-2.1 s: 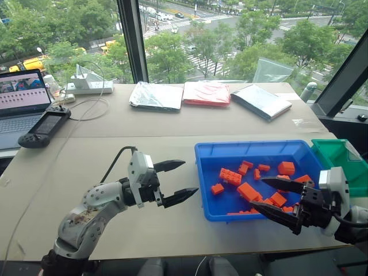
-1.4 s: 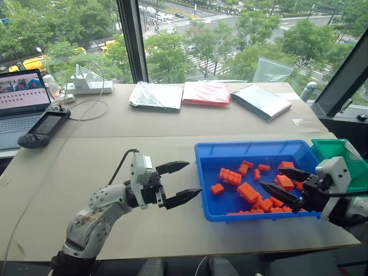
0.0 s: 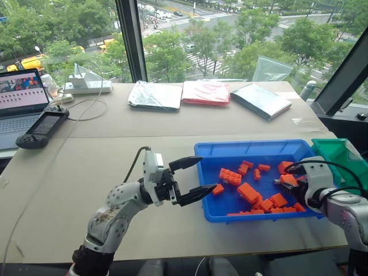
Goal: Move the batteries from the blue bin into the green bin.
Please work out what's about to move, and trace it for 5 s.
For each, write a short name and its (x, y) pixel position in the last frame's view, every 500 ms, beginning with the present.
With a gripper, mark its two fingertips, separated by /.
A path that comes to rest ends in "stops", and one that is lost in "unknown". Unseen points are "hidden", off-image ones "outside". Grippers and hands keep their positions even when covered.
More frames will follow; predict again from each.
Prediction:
silver battery: (281, 180) (281, 180) (281, 180) (279, 177) (277, 172) (275, 171) (277, 170) (281, 167) (290, 150) hidden hidden
red toy brick: (289, 182) (295, 172) (299, 169) hidden hidden hidden hidden hidden (299, 167) stops
square red toy brick: (286, 168) (285, 167) (283, 166) (281, 165) (279, 162) stops
right gripper: (295, 178)/(280, 183) (299, 164)/(287, 168) (297, 156)/(281, 166) (288, 166)/(270, 180) (280, 168)/(265, 181) (276, 166)/(264, 174) (277, 165)/(267, 170) (280, 163)/(270, 167) (302, 145)/(292, 147) (347, 135)/(338, 137) (334, 124)/(320, 130)

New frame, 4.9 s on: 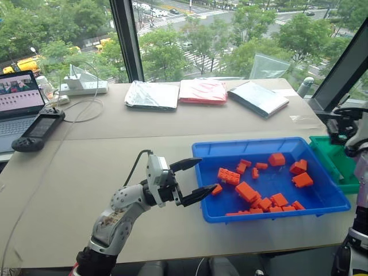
long red toy brick: (248, 192) (249, 192) (250, 193) (259, 189) (272, 183) (286, 177) hidden hidden hidden hidden hidden
right gripper: (342, 118)/(328, 123) (302, 147)/(288, 158) (263, 177)/(248, 193) (259, 178)/(244, 192) (267, 168)/(249, 182) (274, 157)/(254, 172) (252, 168)/(241, 189) (246, 175)/(238, 197) (244, 178)/(237, 198) (253, 176)/(248, 190) (303, 156)/(296, 163)

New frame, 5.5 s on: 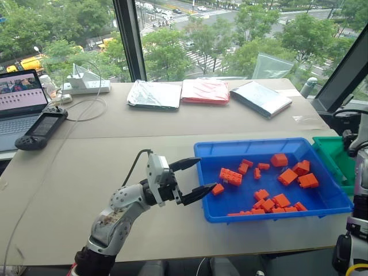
silver battery: hidden hidden hidden hidden hidden hidden (227, 174) (225, 173) (226, 173) (251, 150) (289, 113)
red eight-stud toy brick: (231, 177) (231, 177) (231, 177) (231, 177) (234, 175) (252, 176) (269, 177) hidden (273, 178) stops
right gripper: (352, 135)/(344, 135) (300, 114)/(281, 122) (243, 147)/(230, 165) (234, 164)/(223, 181) (236, 168)/(226, 179) (237, 161)/(225, 175) (237, 153)/(223, 170) (231, 165)/(217, 181) (229, 166)/(218, 178) (253, 145)/(243, 153) (290, 109)/(281, 113)

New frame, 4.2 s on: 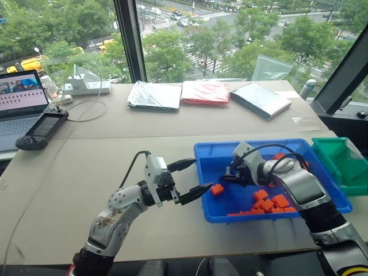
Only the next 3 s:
silver battery: (228, 172) (266, 135) (289, 113) hidden hidden hidden hidden
left gripper: (197, 159)/(213, 183) (197, 159)/(213, 182) (198, 159)/(214, 183) (200, 159)/(215, 183) (199, 159)/(215, 183) (198, 158)/(213, 182) (189, 151)/(206, 171)
right gripper: (230, 166)/(220, 177) (268, 131)/(258, 137) (313, 113)/(305, 117) (359, 120)/(351, 122) (336, 118)/(317, 126) (274, 154)/(258, 173) (263, 167)/(249, 187)

